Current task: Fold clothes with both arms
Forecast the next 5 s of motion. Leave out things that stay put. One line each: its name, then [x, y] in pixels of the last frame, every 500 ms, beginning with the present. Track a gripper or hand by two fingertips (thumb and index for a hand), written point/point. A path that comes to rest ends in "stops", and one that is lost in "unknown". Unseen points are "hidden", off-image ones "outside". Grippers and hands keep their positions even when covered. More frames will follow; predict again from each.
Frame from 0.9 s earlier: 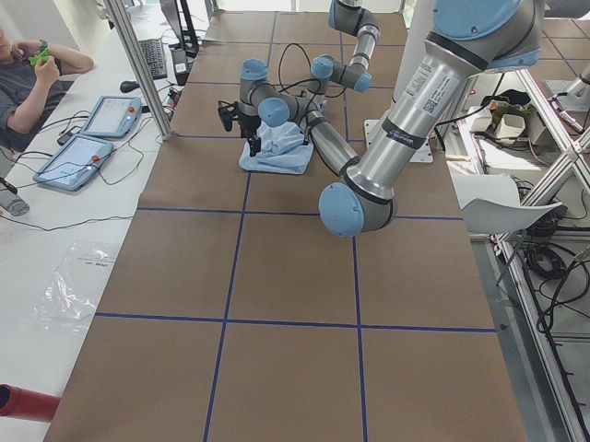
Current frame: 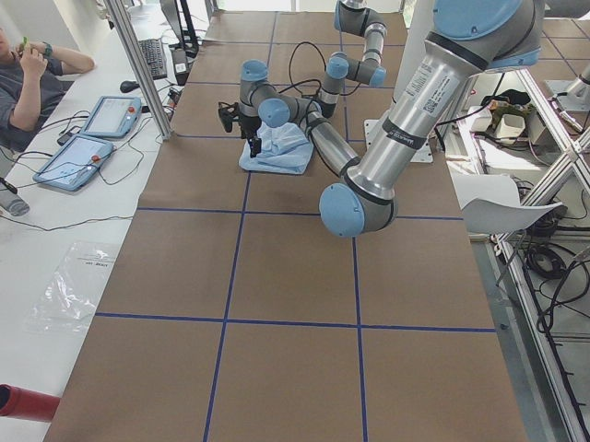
hand on the left: [21, 52]/[28, 44] [21, 52]/[25, 44] [20, 52]/[23, 44] [20, 52]/[22, 45] [21, 53]/[24, 47] [22, 55]/[26, 50] [21, 56]/[25, 51] [19, 56]/[23, 51] [17, 57]/[21, 51] [14, 57]/[18, 51] [10, 57]/[15, 51]
hand on the right: [22, 51]/[15, 48] [21, 49]/[13, 44] [19, 47]/[12, 40] [18, 45]/[11, 38] [17, 46]/[10, 39] [16, 46]/[9, 39] [16, 45]/[9, 38] [17, 42]/[10, 36] [18, 41]/[11, 35] [15, 44]/[8, 40] [13, 48]/[5, 45]
robot's left gripper: [253, 157]/[245, 140] [253, 157]/[244, 140] [253, 157]/[245, 140] [253, 156]/[245, 139] [253, 154]/[245, 136] [253, 152]/[245, 134] [253, 150]/[245, 132] [244, 165]/[242, 146] [219, 213]/[228, 193] [211, 289]/[229, 262] [226, 331]/[241, 300]
robot's right gripper: [318, 143]/[313, 133] [318, 142]/[315, 137] [315, 137]/[315, 137] [292, 117]/[292, 117] [264, 107]/[264, 107] [252, 108]/[252, 108] [253, 112]/[249, 103] [252, 83]/[248, 72] [262, 44]/[256, 36] [275, 19]/[270, 13] [280, 14]/[276, 7]

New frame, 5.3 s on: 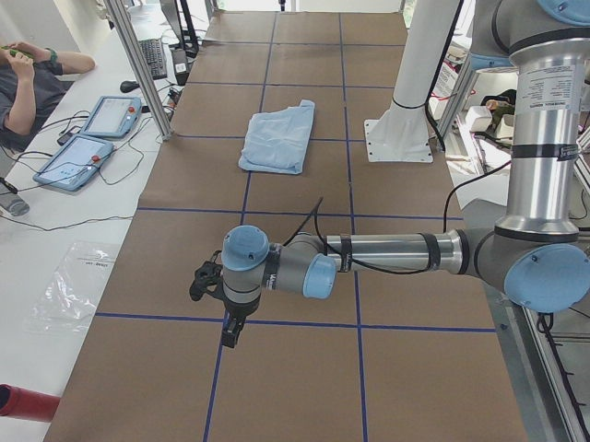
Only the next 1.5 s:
hand on the left: [8, 57]/[13, 52] [9, 55]/[12, 50] [16, 55]/[19, 49] [26, 55]/[30, 49]
hand on the right: [11, 50]/[3, 48] [12, 48]/[4, 42] [13, 45]/[5, 38] [12, 41]/[5, 35]
robot's left gripper: [233, 341]/[247, 309] [248, 332]/[258, 299] stops
robot's right gripper: [284, 11]/[281, 5] [290, 6]/[290, 1] [294, 6]/[295, 1] [294, 6]/[295, 1]

